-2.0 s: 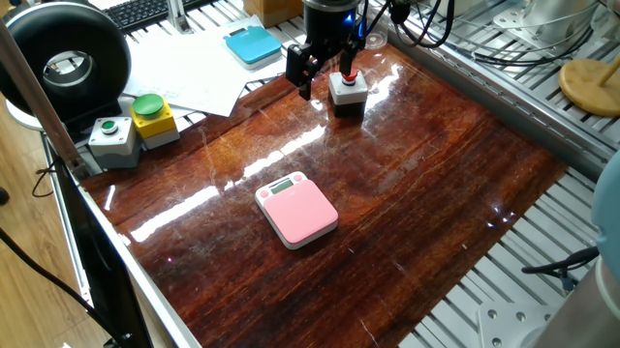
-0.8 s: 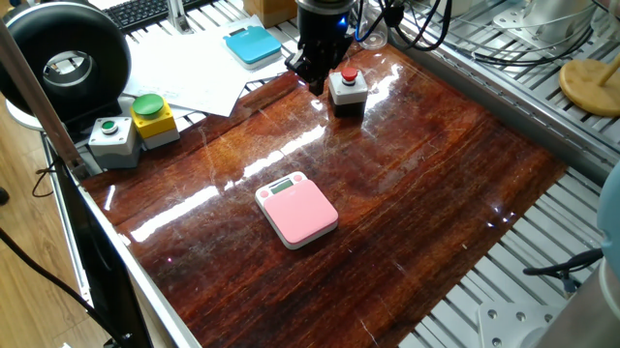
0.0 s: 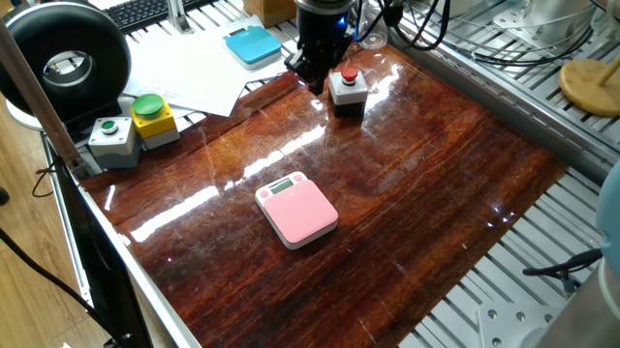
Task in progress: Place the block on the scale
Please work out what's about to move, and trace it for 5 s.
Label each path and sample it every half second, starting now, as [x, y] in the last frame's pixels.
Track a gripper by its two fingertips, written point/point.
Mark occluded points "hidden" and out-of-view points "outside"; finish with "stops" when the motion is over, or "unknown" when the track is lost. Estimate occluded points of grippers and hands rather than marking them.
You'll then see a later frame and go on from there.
gripper: [314, 92]/[315, 91] [314, 95]/[318, 92] [314, 101]/[329, 91] [323, 103]/[342, 88] [328, 104]/[346, 88] [329, 103]/[346, 88] [325, 102]/[343, 85] [325, 98]/[341, 78] [336, 77]/[345, 58] [341, 69]/[351, 49] [343, 66]/[351, 44]

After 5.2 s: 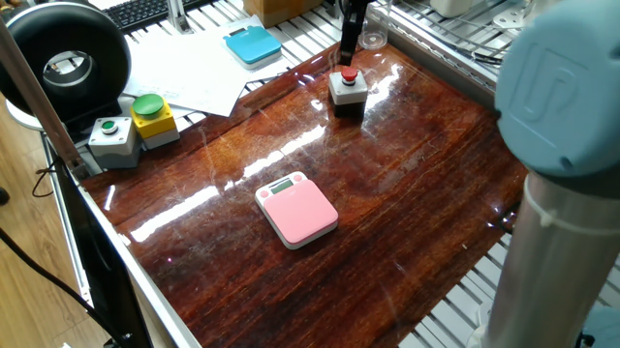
grey box with red push button: [348, 94] [348, 94] [348, 94] [348, 94] [348, 94] [348, 94] [348, 94] [348, 91] [348, 87] [348, 83] [342, 79]
gripper: [342, 65]/[348, 44] [339, 65]/[342, 45] [351, 65]/[356, 45] [351, 72]/[358, 53] [345, 81]/[353, 63] [343, 84]/[351, 68] [343, 85]/[349, 71] [345, 82]/[350, 72] [346, 77]/[348, 74] [348, 69]/[348, 69] [349, 62]/[349, 62]

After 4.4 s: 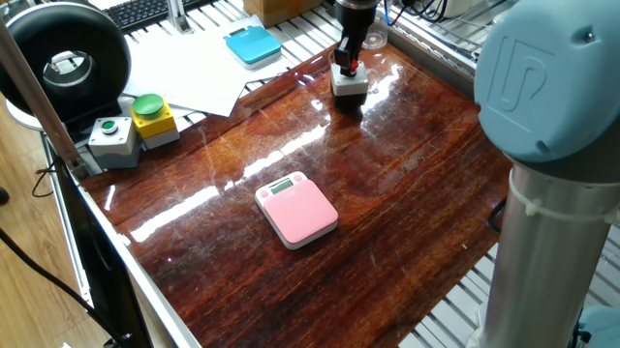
grey box with red push button: [349, 84] [343, 80] [337, 75] [332, 80] [323, 91] [307, 96] [304, 108] [301, 121] [299, 129] [297, 137] [296, 144]
gripper: [348, 71]/[348, 70] [350, 63]/[350, 63] [338, 60]/[338, 60] [332, 65]/[332, 65] [321, 75]/[321, 74] [307, 78]/[308, 78] [300, 89]/[300, 88] [298, 104]/[298, 103] [292, 108]/[292, 108] [298, 118]/[299, 118] [295, 132]/[296, 132]

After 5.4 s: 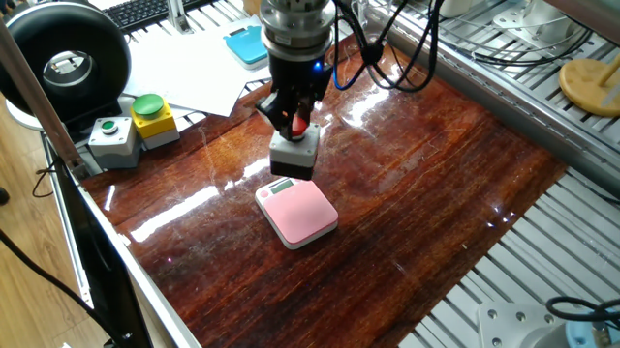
grey box with red push button: [294, 150] [288, 150] [286, 157] [287, 166] [289, 181] [292, 189] [301, 194] stops
gripper: [292, 130]/[292, 130] [285, 131]/[286, 131] [281, 138]/[282, 138] [284, 150]/[284, 149] [287, 167]/[287, 166] [289, 174]/[289, 174] [296, 178]/[296, 178] [305, 178]/[305, 178] [306, 181]/[306, 181] stops

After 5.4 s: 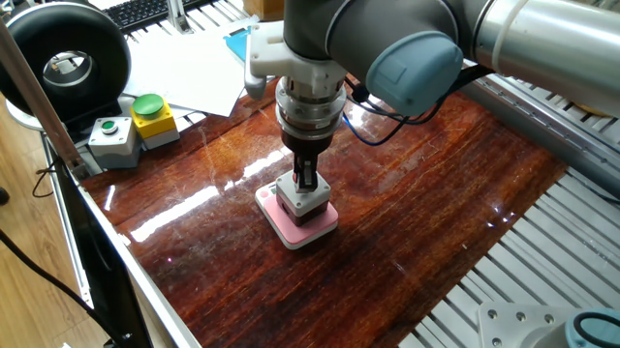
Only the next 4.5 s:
gripper: [301, 182]/[301, 181] [301, 185]/[301, 178] [302, 191]/[301, 174] [302, 195]/[301, 172] [303, 195]/[302, 171] [309, 187]/[310, 165] [331, 160]/[336, 138] [324, 140]/[337, 122] [328, 132]/[344, 120] [341, 130]/[358, 120]

